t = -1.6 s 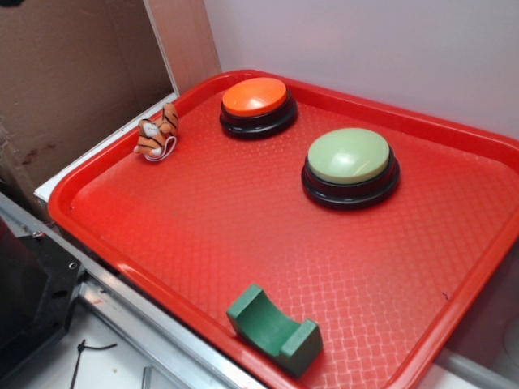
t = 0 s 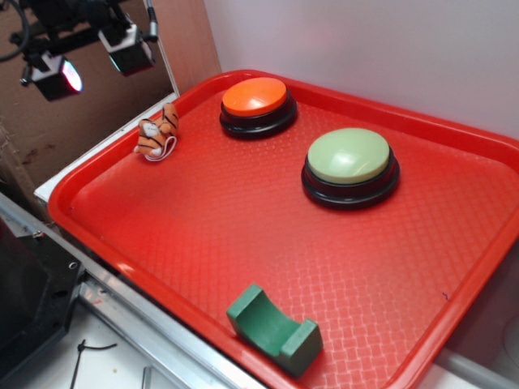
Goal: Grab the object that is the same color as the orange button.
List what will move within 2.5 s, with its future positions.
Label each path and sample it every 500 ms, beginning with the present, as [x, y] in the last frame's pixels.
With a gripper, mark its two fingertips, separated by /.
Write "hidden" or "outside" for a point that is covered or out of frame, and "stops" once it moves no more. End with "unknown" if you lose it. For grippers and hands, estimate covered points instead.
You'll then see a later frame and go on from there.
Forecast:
orange striped plush tiger: [157, 134] [158, 133] [160, 131] [160, 126] [157, 107] [154, 87]
robot's right gripper: [80, 89]/[137, 67] [119, 126]/[167, 99] [139, 146]/[186, 123] [149, 145]/[182, 130] [150, 110]/[185, 104] [152, 96]/[184, 96]

